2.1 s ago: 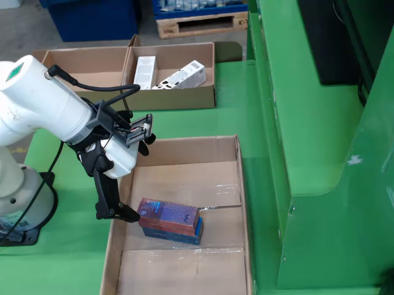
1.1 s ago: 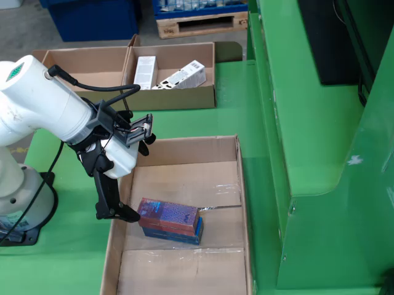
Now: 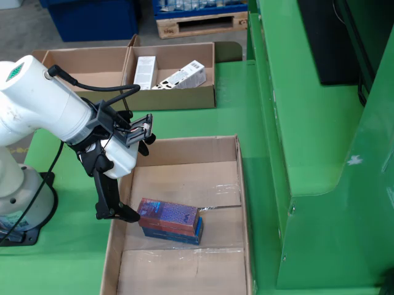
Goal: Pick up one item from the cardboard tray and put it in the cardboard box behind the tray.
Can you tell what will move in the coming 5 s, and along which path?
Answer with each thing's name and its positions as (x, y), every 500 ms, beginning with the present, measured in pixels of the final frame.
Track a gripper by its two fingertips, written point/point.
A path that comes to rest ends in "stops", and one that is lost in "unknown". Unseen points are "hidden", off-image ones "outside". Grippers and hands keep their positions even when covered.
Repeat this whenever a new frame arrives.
robot's right gripper: (144, 154)/(139, 213) (144, 154)/(139, 213) (144, 154)/(139, 213) (144, 154)/(139, 213) (150, 156)/(143, 215) (163, 160)/(157, 219) (165, 163)/(159, 222) (167, 170)/(163, 226) (169, 181)/(165, 237) (168, 186)/(163, 240) (167, 189)/(162, 243)

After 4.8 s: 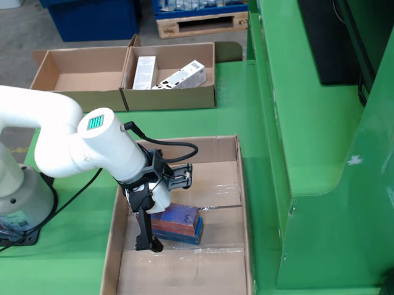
robot's right gripper: (167, 188)/(162, 243) (171, 192)/(167, 245) (172, 198)/(168, 251) (171, 200)/(168, 251) (172, 201)/(169, 249) (174, 211)/(172, 244) (175, 217)/(174, 237) stops

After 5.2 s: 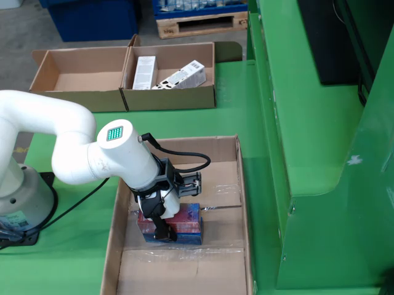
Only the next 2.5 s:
red-purple iridescent box: (169, 218) (170, 214) (174, 206) (175, 199) (172, 201) (166, 185)
robot's right gripper: (176, 214)/(175, 235) (178, 210)/(176, 231) (182, 200)/(180, 222) (183, 195)/(182, 217) (179, 196)/(177, 218) (174, 183)/(172, 206)

